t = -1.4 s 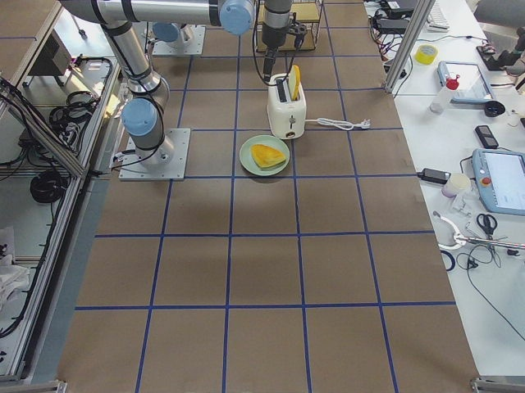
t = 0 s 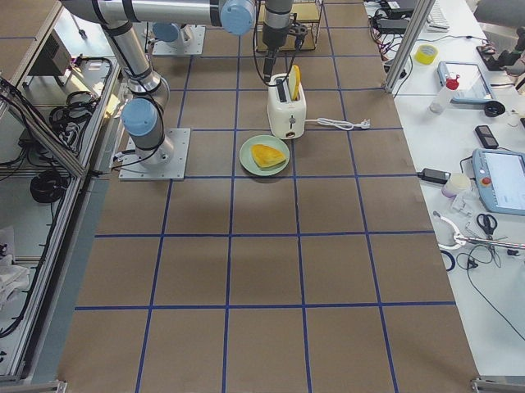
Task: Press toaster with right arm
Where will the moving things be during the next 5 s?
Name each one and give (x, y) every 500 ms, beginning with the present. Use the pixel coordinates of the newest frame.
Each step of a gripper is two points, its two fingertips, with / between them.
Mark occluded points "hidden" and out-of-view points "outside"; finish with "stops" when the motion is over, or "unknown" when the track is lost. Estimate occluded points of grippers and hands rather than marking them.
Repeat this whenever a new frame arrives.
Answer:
black robot gripper: (267, 81)/(269, 81) (267, 81)/(269, 81) (270, 80)/(272, 80) (275, 79)/(277, 79) (280, 78)/(282, 78) (286, 94)/(289, 94) (289, 114)/(293, 114) (284, 123)/(287, 123) (284, 128)/(287, 128) (284, 132)/(287, 132) (284, 132)/(288, 132)

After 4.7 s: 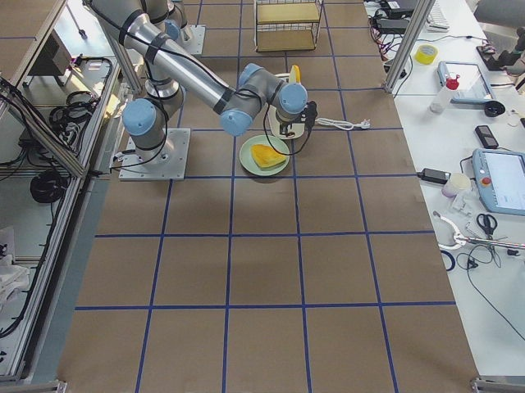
black robot gripper: (284, 133)/(287, 133) (285, 131)/(288, 131) (286, 132)/(289, 132) (287, 134)/(291, 134) (289, 136)/(292, 136) (289, 138)/(293, 138) (287, 136)/(290, 136) (284, 133)/(288, 134) (281, 130)/(285, 131) (280, 111)/(283, 111) (279, 92)/(282, 92)

